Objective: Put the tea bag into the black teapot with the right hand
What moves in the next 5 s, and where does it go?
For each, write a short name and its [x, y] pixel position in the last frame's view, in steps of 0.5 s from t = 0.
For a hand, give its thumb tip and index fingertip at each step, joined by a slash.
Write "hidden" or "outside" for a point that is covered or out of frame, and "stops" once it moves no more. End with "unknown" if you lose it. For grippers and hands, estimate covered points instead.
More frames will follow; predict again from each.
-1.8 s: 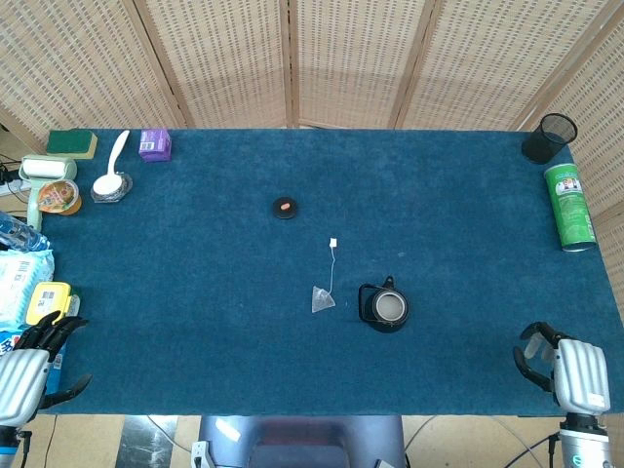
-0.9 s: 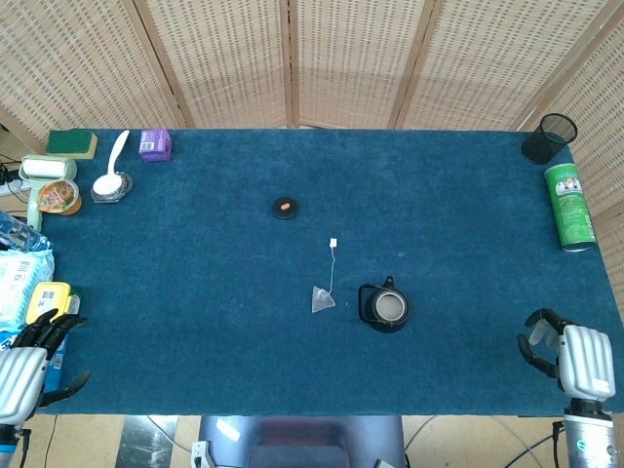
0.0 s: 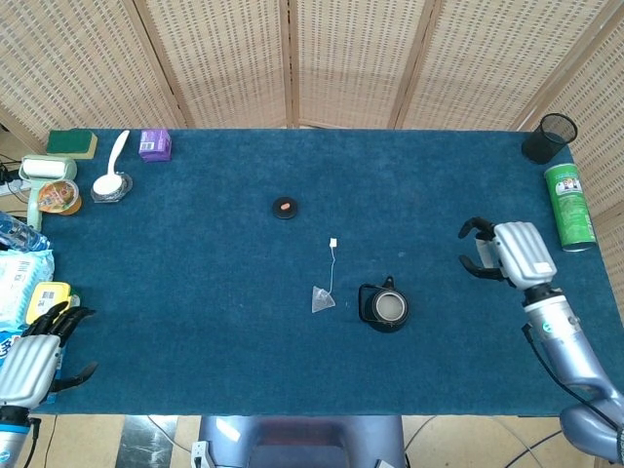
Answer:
left robot hand: [97, 364]/[96, 311] [96, 363]/[95, 310] [90, 363]/[87, 311] [83, 364]/[79, 313] [77, 365]/[72, 314] [72, 366]/[67, 315] stops
right robot hand: [460, 256]/[460, 236] [411, 237]/[409, 217] [372, 236]/[370, 218] [350, 243]/[346, 226] [331, 248]/[327, 232] [330, 248]/[326, 232] [329, 249]/[326, 234] [330, 250]/[329, 238] stops

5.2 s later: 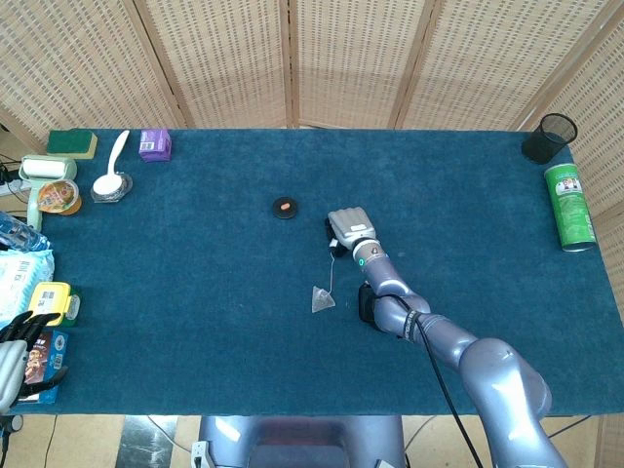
tea bag with string and tag: [323, 297] [323, 297] [323, 297] [323, 297] [323, 297] [369, 240] [371, 269] [391, 267] [372, 291] [393, 303] [390, 301]
left robot hand: [66, 368]/[60, 314] [66, 367]/[60, 314] [66, 367]/[60, 313] [69, 366]/[63, 312] [83, 365]/[79, 311] [88, 371]/[83, 314] [91, 372]/[86, 315] [93, 373]/[88, 315] stops
right robot hand: [332, 250]/[331, 241] [332, 249]/[332, 243] [332, 248]/[332, 244] [331, 242]/[331, 238] [344, 241]/[344, 236] [368, 237]/[369, 232] [382, 242]/[384, 239] [397, 254]/[399, 250] [405, 264]/[407, 260] [411, 273]/[413, 269] [413, 285]/[415, 281]

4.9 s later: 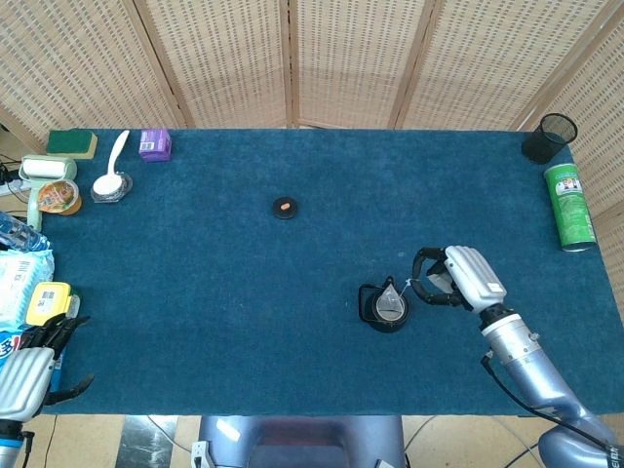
right robot hand: [412, 283]/[414, 279] [413, 292]/[416, 288] [414, 311]/[416, 307] [410, 323]/[412, 320] [410, 326]/[411, 322] [425, 327]/[415, 302] [431, 327]/[407, 299] [422, 326]/[397, 302] [418, 326]/[394, 302] [413, 330]/[390, 306] [416, 323]/[392, 301]

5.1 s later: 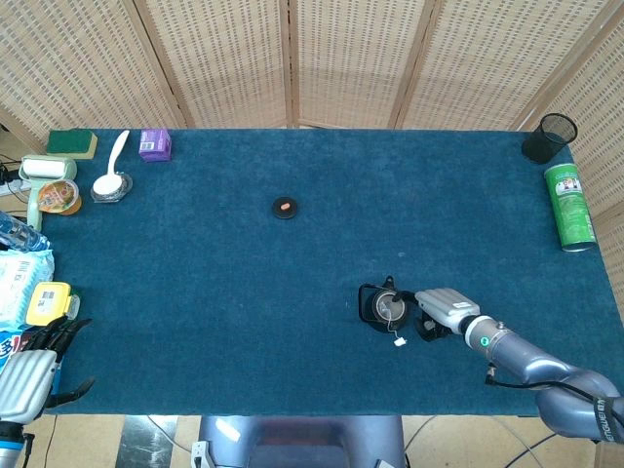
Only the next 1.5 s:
right robot hand: [417, 321]/[393, 299] [427, 309]/[403, 285] [459, 301]/[445, 265] [488, 301]/[483, 260]

